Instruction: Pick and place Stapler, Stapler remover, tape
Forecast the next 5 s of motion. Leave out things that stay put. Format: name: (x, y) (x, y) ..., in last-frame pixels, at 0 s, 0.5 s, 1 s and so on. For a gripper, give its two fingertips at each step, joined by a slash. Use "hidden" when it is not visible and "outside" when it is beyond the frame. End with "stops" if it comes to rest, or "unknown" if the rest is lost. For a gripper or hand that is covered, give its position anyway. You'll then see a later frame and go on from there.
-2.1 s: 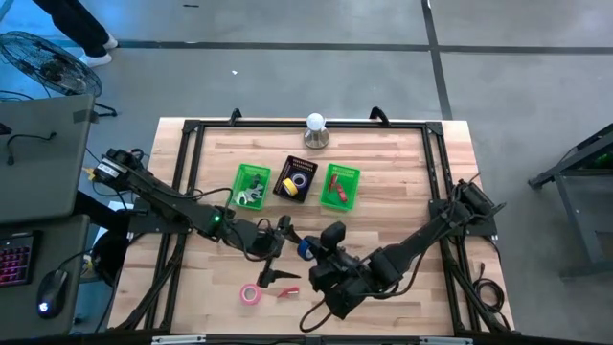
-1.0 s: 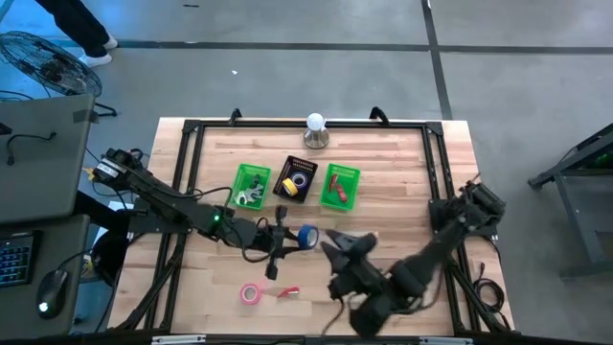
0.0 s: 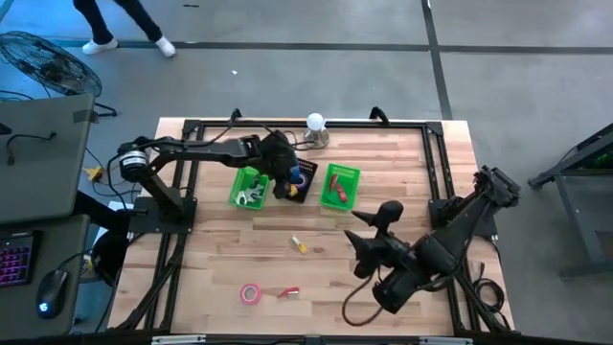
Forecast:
robot's left gripper: (295, 179)/(296, 181) (294, 173)/(297, 184) (289, 213)/(286, 225) (262, 236)/(260, 251) (251, 245)/(249, 261) stops
robot's right gripper: (346, 230)/(352, 213) (344, 230)/(350, 212) (342, 238)/(346, 220) (306, 258)/(305, 241) (288, 257)/(289, 242) (293, 246)/(296, 234) (299, 239)/(301, 229) (310, 230)/(310, 228) (329, 194)/(330, 192) (342, 189)/(345, 184) (331, 198)/(338, 183)

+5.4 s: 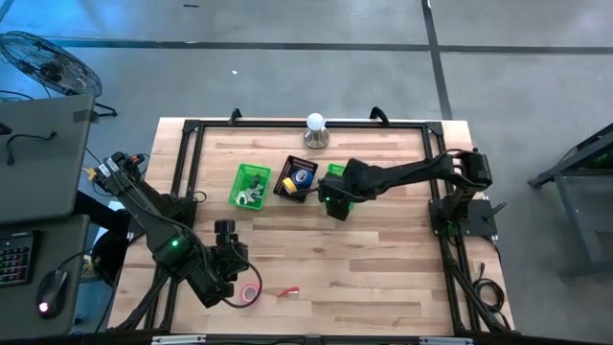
robot's left gripper: (247, 247)/(247, 263) (247, 248)/(246, 265) (246, 249)/(246, 265) (245, 249)/(245, 265) (246, 247)/(246, 263) (246, 247)/(246, 264) (246, 248)/(246, 265) (246, 249)/(246, 265) (243, 245)/(243, 260) (247, 248)/(248, 264) (241, 266)/(243, 282)
robot's right gripper: (337, 196)/(343, 181) (315, 241)/(315, 223) (302, 286)/(298, 267) (298, 300)/(292, 282) (297, 303)/(291, 288) (291, 295)/(290, 292) (306, 249)/(305, 246) (338, 178)/(339, 175) (343, 189)/(344, 187) (332, 194)/(337, 182) (322, 208)/(323, 192)

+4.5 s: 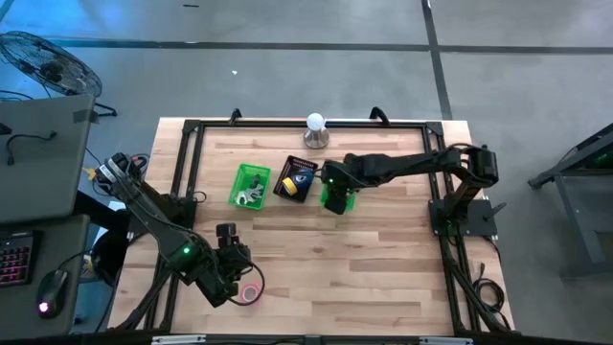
pink tape roll: (250, 294) (250, 294) (251, 295) (251, 295) (252, 295) hidden hidden hidden (297, 171) (291, 173) hidden
robot's left gripper: (247, 248)/(248, 264) (241, 266)/(243, 282) (241, 273)/(243, 288) (248, 280)/(249, 295) (258, 286)/(258, 288) (279, 242)/(279, 245) (315, 184)/(314, 187) (307, 175)/(307, 177) (295, 164)/(295, 165) (294, 165)/(297, 177) (291, 157)/(292, 172)
robot's right gripper: (332, 194)/(337, 182) (322, 208)/(323, 192) (323, 219)/(324, 204) (323, 232)/(323, 216) (335, 275)/(332, 259) (377, 305)/(374, 291) (402, 291)/(400, 277) (401, 269)/(401, 257) (399, 267)/(400, 255) (398, 264)/(399, 252) (402, 240)/(403, 229)

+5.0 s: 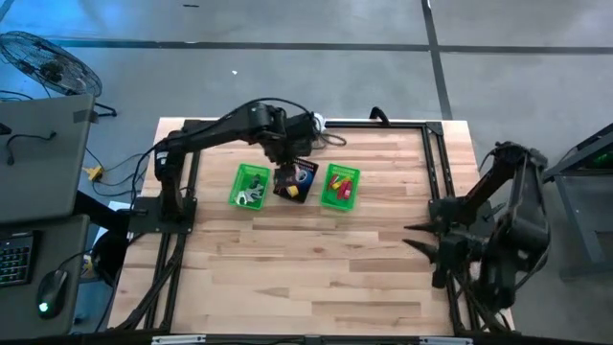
robot's left gripper: (291, 157)/(292, 172) (273, 170)/(273, 170) (243, 190)/(243, 190) (244, 222)/(244, 222) (240, 234)/(240, 234) (235, 242)/(235, 242) (235, 243)/(235, 243) (235, 243)/(235, 243) (239, 236)/(239, 236) (243, 225)/(243, 225) (245, 220)/(245, 220)
robot's right gripper: (402, 240)/(403, 229) (420, 207)/(420, 206) (422, 211)/(422, 211) (414, 235)/(414, 235) (401, 237)/(401, 237) (391, 239)/(391, 239) (381, 220)/(381, 220) (388, 214)/(388, 214) (385, 205)/(385, 205) (385, 198)/(385, 198) (385, 197)/(385, 197)

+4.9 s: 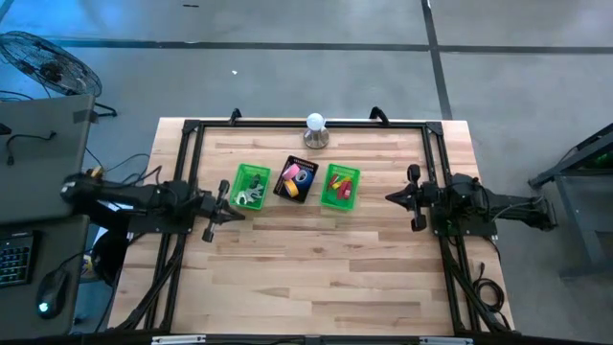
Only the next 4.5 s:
robot's left gripper: (245, 220)/(245, 220) (239, 223)/(239, 223) (231, 232)/(231, 232) stops

